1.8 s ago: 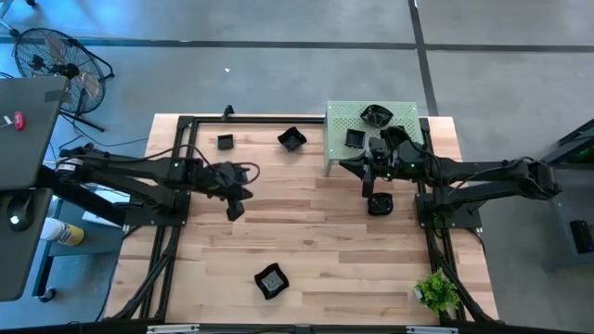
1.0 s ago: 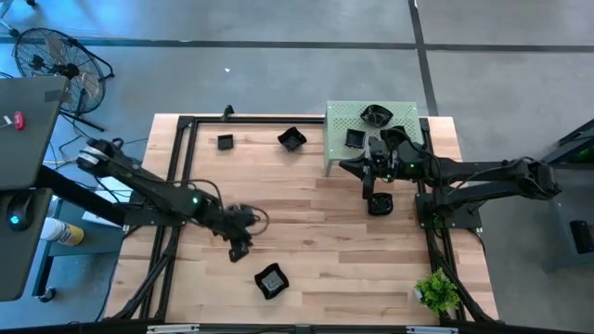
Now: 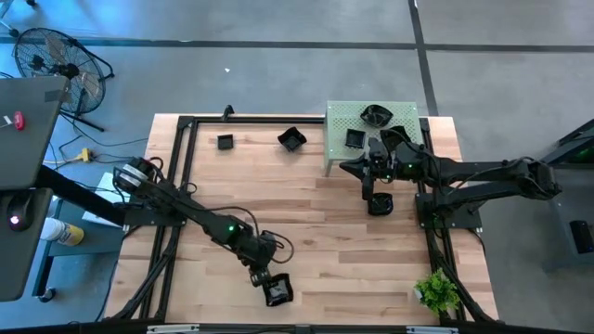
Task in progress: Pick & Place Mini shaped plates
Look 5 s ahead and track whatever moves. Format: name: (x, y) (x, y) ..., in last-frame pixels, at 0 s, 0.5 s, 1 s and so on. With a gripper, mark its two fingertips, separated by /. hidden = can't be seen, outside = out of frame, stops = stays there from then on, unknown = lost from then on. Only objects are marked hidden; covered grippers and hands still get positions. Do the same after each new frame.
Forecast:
black flared square dish: (278, 290) (278, 290) (278, 290) (280, 290) (273, 280) (274, 242) (276, 216) (312, 199) (317, 211) (318, 214) (319, 217)
robot's left gripper: (263, 268)/(265, 272) (266, 273)/(267, 276) (270, 277)/(271, 284) (271, 277)/(272, 281) (268, 275)/(268, 276) (267, 231)/(267, 231) (270, 207)/(270, 207) (303, 194)/(303, 194) (308, 202)/(309, 202) (302, 193)/(303, 193) (278, 170)/(278, 170)
robot's right gripper: (339, 166)/(339, 166) (339, 163)/(339, 163) (339, 163)/(339, 163) (339, 163)/(340, 163) (340, 163)/(340, 163) (340, 162)/(340, 161) (347, 158)/(347, 158) (348, 160)/(348, 160) (348, 163)/(348, 163) (354, 177)/(354, 176) (340, 207)/(341, 205)

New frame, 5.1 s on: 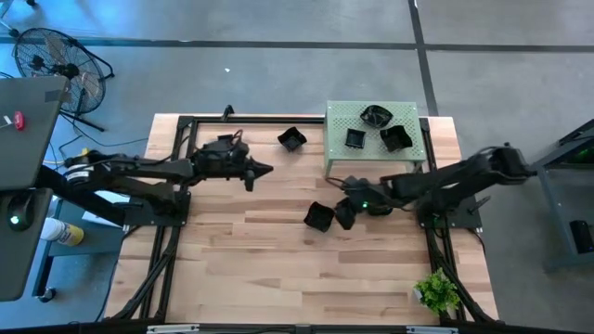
black flared square dish: (319, 217) (327, 200) (335, 184) (343, 167) (393, 134) (397, 137) (394, 137) stops
robot's right gripper: (334, 209)/(336, 206) (328, 214)/(330, 210) (326, 209)/(326, 208) (349, 168)/(350, 168) (401, 139)/(401, 139) (412, 142)/(412, 142) (404, 139)/(405, 139) (405, 138)/(410, 137) (397, 160)/(397, 160) (375, 197)/(375, 197) (379, 219)/(379, 219)

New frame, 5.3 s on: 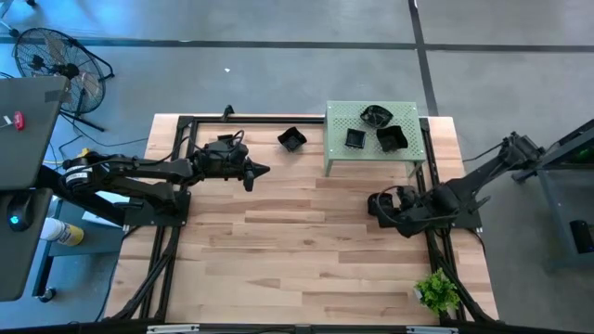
black rounded dish: (380, 204) (378, 203) (376, 202) (372, 203) (363, 213) (356, 226) (355, 226) (355, 227) (351, 228) (360, 147) (370, 108)
robot's right gripper: (389, 221)/(390, 221) (380, 212)/(388, 213) (384, 211)/(392, 213) (384, 204)/(385, 204) (375, 210)/(375, 210) (361, 215)/(363, 214) (366, 225)/(371, 224) (366, 227)/(370, 227) (361, 226)/(361, 226) (356, 151)/(356, 151) (380, 95)/(380, 95)

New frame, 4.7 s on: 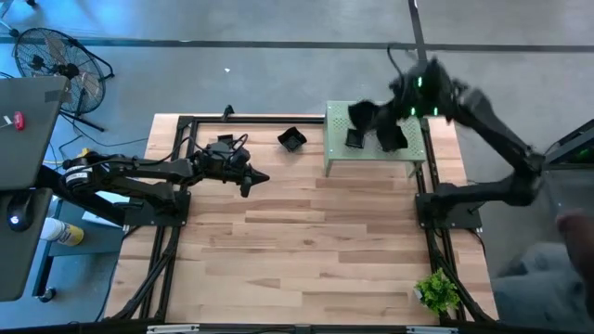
black rounded dish: (364, 115) (374, 104) (375, 109) (375, 113) stops
black flared square dish: (292, 139) (292, 139) (292, 139) (292, 139) (292, 139) (292, 139) (292, 139) (292, 139) (290, 142) (287, 153) (293, 177)
robot's left gripper: (270, 178)/(270, 178) (270, 178)/(270, 178) (270, 178)/(270, 178) (270, 177)/(270, 177) (270, 175)/(270, 175) (261, 133)/(261, 133) (271, 129)/(274, 130) (277, 131)/(282, 135) (279, 137)/(281, 138) (271, 140)/(272, 141) (283, 176)/(283, 176)
robot's right gripper: (374, 112)/(374, 112) (382, 96)/(382, 96) (383, 98)/(383, 98) (382, 101)/(382, 101) (383, 101)/(385, 98) (361, 116)/(361, 116) (351, 136)/(351, 136) (348, 134)/(348, 133) stops

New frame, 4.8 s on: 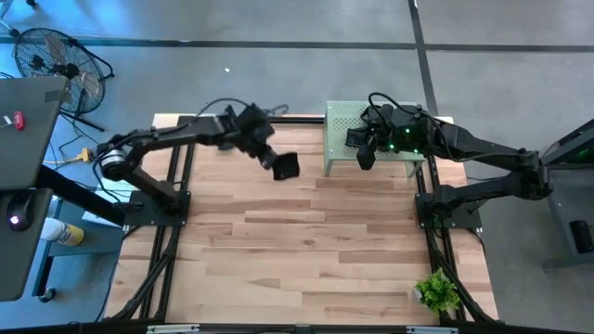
black flared square dish: (286, 166) (304, 193) (320, 216) (325, 221) (325, 222) (325, 222) (327, 221) (325, 222) (342, 187) (383, 144) (392, 136)
robot's left gripper: (275, 156)/(275, 157) (300, 192)/(300, 193) (311, 207)/(311, 207) (312, 208)/(314, 211) (302, 189)/(302, 189) (281, 177)/(281, 177) (273, 173)/(273, 173) stops
robot's right gripper: (348, 133)/(348, 133) (345, 134)/(345, 134) (342, 141)/(342, 140) (340, 150)/(340, 149) (343, 171)/(343, 170) (346, 213)/(347, 212) (333, 216)/(336, 213) (330, 215)/(330, 215) (339, 189)/(340, 189) (401, 132)/(401, 132) (401, 130)/(402, 130)

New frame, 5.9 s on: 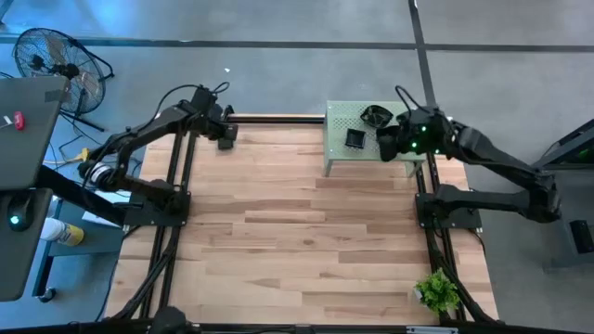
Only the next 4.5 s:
small black square dish: (226, 142) (226, 142) (226, 142) (229, 142) (234, 144) (259, 154) (302, 188) (309, 210) stops
robot's left gripper: (231, 136)/(231, 136) (218, 140)/(224, 140) (216, 141)/(222, 141) (218, 143)/(222, 143) (225, 141)/(226, 141) (250, 149)/(250, 149) (295, 184)/(295, 184) (302, 204)/(303, 205) (300, 206)/(302, 208) (291, 185)/(291, 185)
robot's right gripper: (377, 140)/(378, 139) (364, 147)/(364, 147) (363, 146)/(363, 146) (362, 147)/(363, 147) (362, 148)/(362, 148) (360, 149)/(361, 149) (359, 150)/(359, 150) (359, 151)/(359, 151) (359, 153)/(359, 152) (356, 156)/(356, 156)

